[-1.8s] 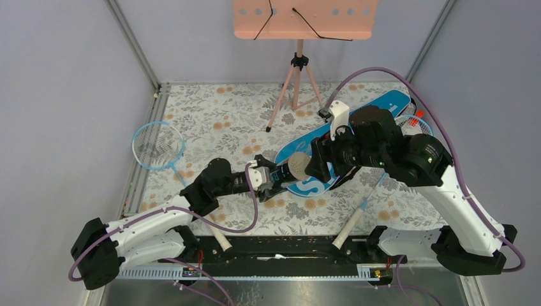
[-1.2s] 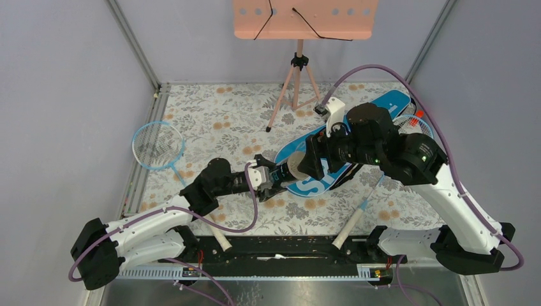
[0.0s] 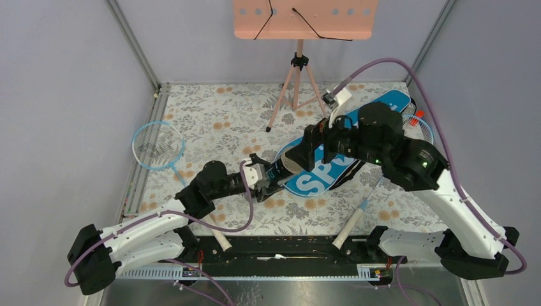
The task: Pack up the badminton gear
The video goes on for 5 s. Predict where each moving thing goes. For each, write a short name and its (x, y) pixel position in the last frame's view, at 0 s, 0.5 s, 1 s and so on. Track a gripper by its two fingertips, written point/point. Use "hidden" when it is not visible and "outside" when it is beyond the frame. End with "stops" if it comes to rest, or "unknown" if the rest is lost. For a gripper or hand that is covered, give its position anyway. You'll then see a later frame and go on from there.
black shuttlecock tube: (280, 171) (244, 146) (224, 144) (226, 150) stops
blue racket bag: (337, 145) (337, 145) (337, 145) (337, 145) (337, 144) (335, 141) (331, 138) (317, 147) (301, 166) (289, 170) (287, 162)
robot's left gripper: (278, 167)/(284, 186) (244, 139)/(259, 146) (219, 135)/(234, 135) (217, 139)/(238, 136) (211, 130)/(234, 128) (220, 132)/(241, 131) (231, 132)/(250, 138) (231, 129)/(250, 141) (219, 89)/(242, 108) (262, 99)/(269, 126) (286, 147)/(292, 168)
robot's right gripper: (286, 152)/(306, 136) (316, 142)/(341, 134) (330, 157)/(355, 161) (342, 163)/(362, 175) (335, 157)/(350, 168) (339, 156)/(339, 156) (333, 142)/(333, 142) (338, 175)/(338, 175) (336, 158)/(336, 158) (331, 157)/(331, 157) (321, 140)/(321, 140)

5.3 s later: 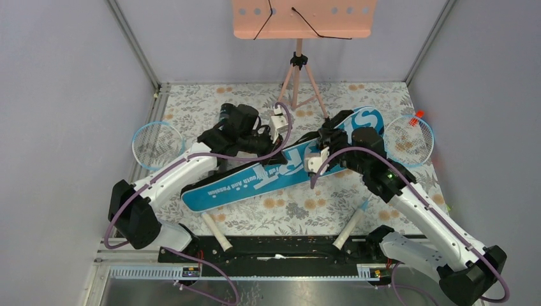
blue racket bag: (287, 161) (289, 172) (295, 180) (296, 180) (297, 179) (295, 179) (294, 179) (295, 184) (290, 194) stops
robot's left gripper: (287, 161)/(288, 161) (289, 163)/(289, 164) (298, 172)/(299, 173) (301, 173)/(301, 174) (302, 173)/(303, 174) (302, 174)/(303, 175) (302, 176)/(303, 176) (285, 157)/(308, 172) (286, 158)/(306, 168) (291, 156)/(309, 164) (278, 168)/(296, 180)
robot's right gripper: (318, 141)/(318, 129) (324, 133)/(349, 126) (313, 152)/(328, 155) (317, 155)/(331, 159) (319, 148)/(333, 151) (317, 151)/(326, 154) (316, 151)/(316, 151) (317, 157)/(317, 157) (309, 163)/(309, 163) (310, 163)/(310, 163) (314, 162)/(314, 162)

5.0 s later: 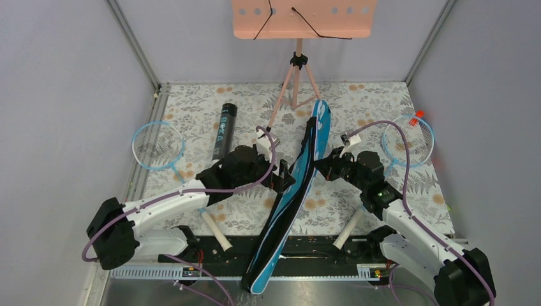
blue racket bag: (290, 195) (290, 195) (290, 196) (285, 190) (278, 182) (273, 179) (262, 179) (253, 181) (264, 182) (275, 182) (256, 171)
blue badminton racket: (383, 176) (383, 176) (383, 176) (383, 176) (383, 176) (383, 176) (383, 176) (383, 176) (380, 173) (380, 168) (375, 163)
robot's left gripper: (277, 168)/(295, 180) (285, 182)/(300, 198) (288, 196)/(295, 204) (270, 171)/(270, 171) (252, 169)/(253, 169) (247, 169)/(248, 169) (242, 168)/(243, 168) (225, 167)/(226, 167) (250, 168)/(250, 168) (268, 167)/(268, 167) (233, 164)/(234, 164)
robot's right gripper: (314, 162)/(314, 162) (314, 162)/(314, 162) (314, 162)/(314, 162) (327, 161)/(327, 161) (317, 160)/(317, 160) (312, 151)/(331, 154) (358, 163)/(380, 176) (366, 186)/(384, 203) (367, 187)/(370, 190) (367, 187)/(367, 187) (365, 180)/(365, 180)

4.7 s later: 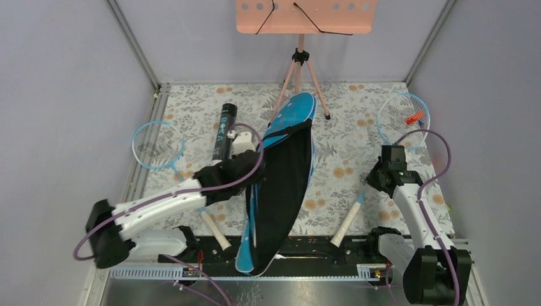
blue racket bag: (278, 181) (240, 166) (235, 158) (256, 154) (255, 156) (256, 163) (258, 170) (258, 166) (267, 164) (276, 181) (273, 185)
blue badminton racket: (380, 164) (368, 162) (343, 166) (312, 175) (295, 177) (278, 170) (269, 163) (262, 163) (263, 167) (270, 177) (265, 173)
robot's left gripper: (261, 167)/(261, 167) (212, 163)/(212, 163) (230, 148)/(230, 147) (243, 141)/(244, 141) (252, 143)/(253, 143) (263, 157)/(264, 157) (263, 163)/(264, 163) (262, 160)/(263, 160) (256, 159)/(257, 159) (257, 169)/(258, 169) (257, 173)/(258, 173)
robot's right gripper: (369, 181)/(369, 181) (362, 180)/(362, 180) (347, 180)/(347, 180) (318, 200)/(318, 200) (308, 200)/(308, 200) (281, 175)/(281, 175) (268, 168)/(268, 168) (260, 170)/(260, 170) (255, 169)/(257, 169) (258, 159)/(279, 152) (290, 171)/(311, 166)

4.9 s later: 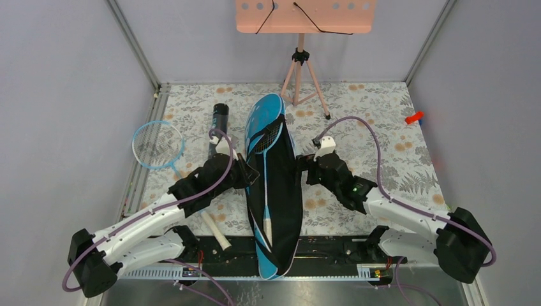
blue racket bag: (273, 185) (271, 187) (289, 191) (307, 194) stops
blue badminton racket: (265, 172) (264, 174) (287, 179) (311, 185) (315, 186) stops
blue badminton racket: (182, 180) (182, 180) (182, 180) (182, 180) (182, 180) (183, 180) (186, 175) (186, 165) (221, 157) (252, 182) (251, 203)
robot's left gripper: (258, 173)/(258, 173) (256, 175)/(256, 175) (254, 176)/(255, 176) (256, 176)/(276, 176) (187, 189)/(205, 171) (178, 197)/(191, 182) (191, 181)/(192, 181) (187, 170)/(188, 169) (227, 164)/(227, 164) (253, 196)/(253, 196) (244, 212)/(245, 212)
robot's right gripper: (290, 170)/(311, 165) (286, 177)/(291, 176) (302, 163)/(302, 163) (325, 175)/(325, 175) (324, 174)/(324, 174) (323, 173)/(323, 173) (324, 173)/(324, 173) (324, 172)/(324, 172) stops

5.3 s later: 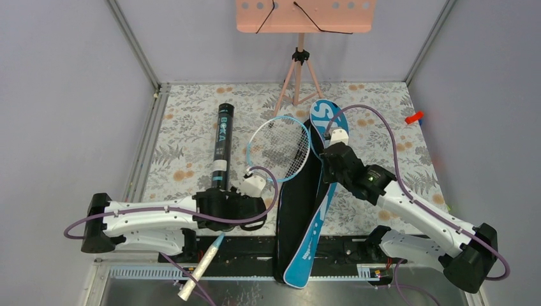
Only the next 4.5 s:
blue racket bag: (309, 191) (306, 191) (308, 192) (302, 194) (296, 196) (292, 199) (292, 200) (292, 199) (295, 191) (298, 192)
blue badminton racket: (314, 183) (309, 183) hidden hidden (299, 188) (297, 189) stops
blue badminton racket: (243, 202) (250, 205) (273, 205) (286, 194) (288, 198) (289, 201) (290, 202) (290, 201) (294, 196) (295, 196)
robot's left gripper: (240, 209)/(240, 209) (248, 211)/(248, 211) (276, 208)/(277, 208) (290, 185)/(290, 185) (294, 187)/(296, 187) (264, 172)/(290, 175) (247, 193)/(269, 197) (271, 189)/(283, 192) (267, 180)/(267, 180) (266, 185)/(267, 185)
robot's right gripper: (324, 168)/(324, 168) (318, 167)/(318, 167) (304, 172)/(304, 172) (296, 176)/(296, 176) (297, 174)/(297, 174) (299, 178)/(299, 178) (299, 178)/(299, 178) (301, 178)/(301, 178) (327, 171)/(327, 171) (313, 172)/(323, 170)

